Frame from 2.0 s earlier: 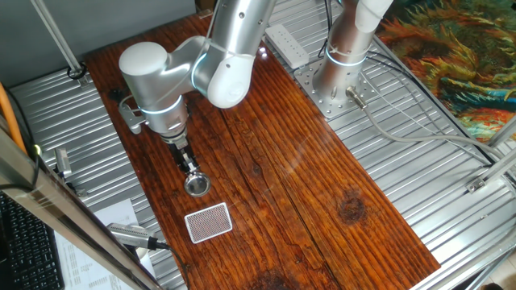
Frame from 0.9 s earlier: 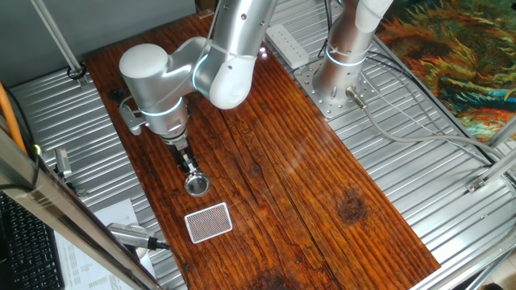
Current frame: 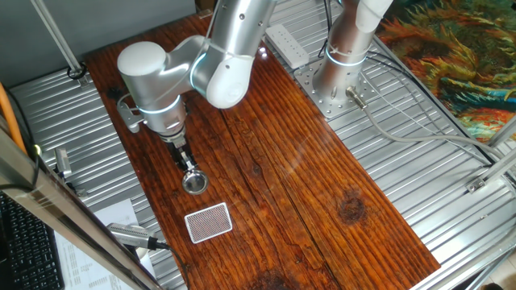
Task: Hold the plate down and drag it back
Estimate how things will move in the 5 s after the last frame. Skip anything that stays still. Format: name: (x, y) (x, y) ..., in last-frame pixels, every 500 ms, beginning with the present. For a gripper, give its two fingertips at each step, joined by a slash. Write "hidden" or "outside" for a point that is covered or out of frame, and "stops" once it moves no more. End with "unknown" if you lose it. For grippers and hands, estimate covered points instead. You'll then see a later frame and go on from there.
small round metal plate: (194, 182) (193, 180) (193, 178) (192, 176) (191, 174) (190, 172) (189, 169) (188, 167) (187, 165) (187, 163) (186, 160)
robot gripper: (189, 173)/(193, 172) (189, 172)/(193, 170) (188, 169)/(192, 168) (187, 167)/(191, 166) (186, 165)/(190, 164) (184, 163)/(188, 161) (183, 160)/(187, 158) (182, 158)/(186, 156) (182, 156)/(186, 155) (181, 154)/(185, 152) (181, 151)/(185, 150)

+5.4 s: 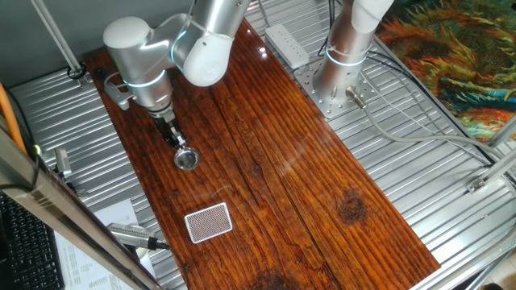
small round metal plate: (186, 158) (186, 158) (186, 158) (185, 158) (184, 157) (184, 154) (183, 151) (182, 149) (182, 146) (181, 143) (180, 141)
robot gripper: (181, 149)/(185, 147) (180, 149)/(184, 147) (180, 149)/(184, 147) (180, 149)/(184, 147) (180, 148)/(184, 146) (179, 145)/(183, 144) (178, 142)/(182, 141) (177, 140)/(181, 138) (176, 137)/(180, 136) (175, 135)/(179, 133) (175, 132)/(179, 130)

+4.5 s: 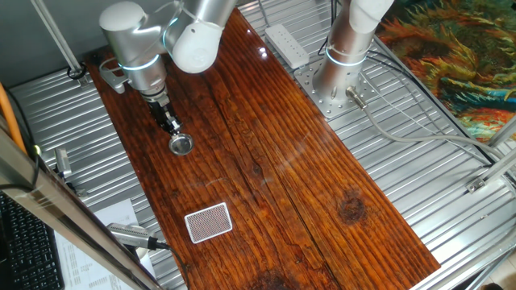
small round metal plate: (181, 143) (180, 141) (180, 138) (180, 136) (180, 133) (180, 130) (180, 128) (180, 127) (180, 125) stops
robot gripper: (175, 135)/(179, 133) (175, 132)/(179, 130) (174, 129)/(178, 127) (174, 127)/(178, 125) (174, 124)/(178, 123) (174, 122)/(178, 120) (174, 120)/(178, 118) (174, 118)/(178, 116) (175, 116)/(179, 114) stops

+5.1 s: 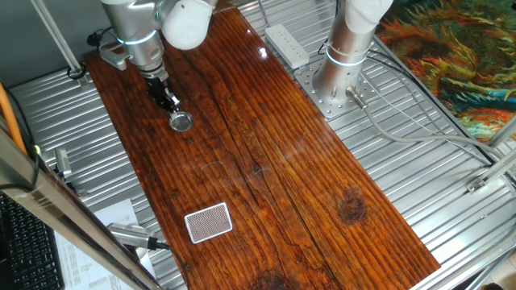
small round metal plate: (181, 121) (181, 121) (181, 121) (180, 121) (180, 122) (180, 122) (178, 120) (177, 117) (177, 114) (177, 111) (177, 108)
robot gripper: (175, 112)/(179, 110) (175, 112)/(179, 110) (174, 112)/(178, 110) (173, 113)/(178, 111) (173, 113)/(177, 111) (173, 113)/(177, 111) (172, 111)/(176, 110) (171, 108)/(175, 106) (170, 105)/(174, 104) (171, 102)/(175, 100) (171, 100)/(175, 98)

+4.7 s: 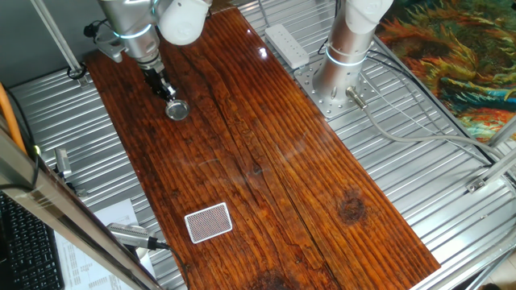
small round metal plate: (177, 110) (177, 107) (177, 105) (177, 103) stops
robot gripper: (171, 101)/(175, 99) (171, 99)/(175, 97) (171, 97)/(175, 95) (171, 95)/(175, 93) (171, 93)/(175, 92) (172, 91)/(176, 89) (173, 91)/(177, 89) (173, 91)/(177, 89) (173, 91)/(177, 89) (171, 91)/(175, 89) (165, 90)/(169, 88)

